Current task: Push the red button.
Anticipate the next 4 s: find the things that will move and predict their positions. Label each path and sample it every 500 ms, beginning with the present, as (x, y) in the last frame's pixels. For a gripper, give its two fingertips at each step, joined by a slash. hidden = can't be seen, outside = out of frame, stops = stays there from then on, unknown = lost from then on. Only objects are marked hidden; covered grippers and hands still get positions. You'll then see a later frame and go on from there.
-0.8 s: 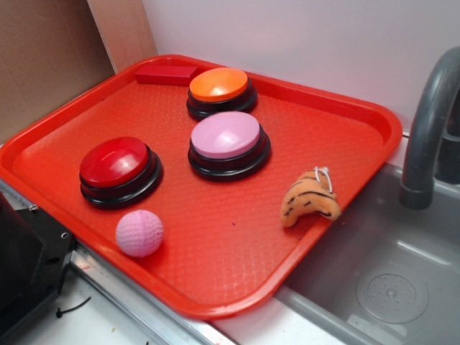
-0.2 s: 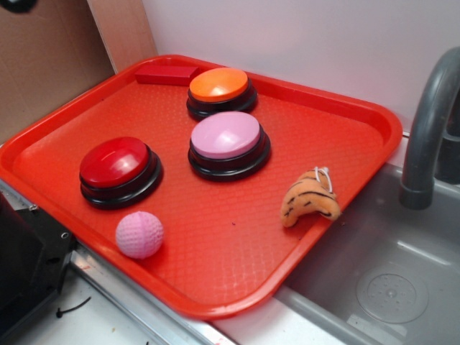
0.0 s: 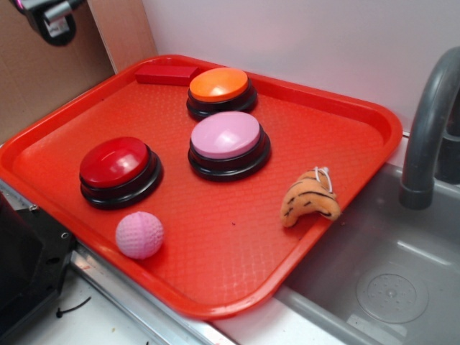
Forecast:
robot's right gripper: (42, 14)/(69, 35) (95, 89)/(115, 121) (116, 124)/(137, 153) (121, 135)/(140, 164) (112, 132)/(131, 161) (102, 119)/(121, 146) (96, 107)/(115, 134) (89, 100)/(109, 127) (89, 89)/(111, 115)

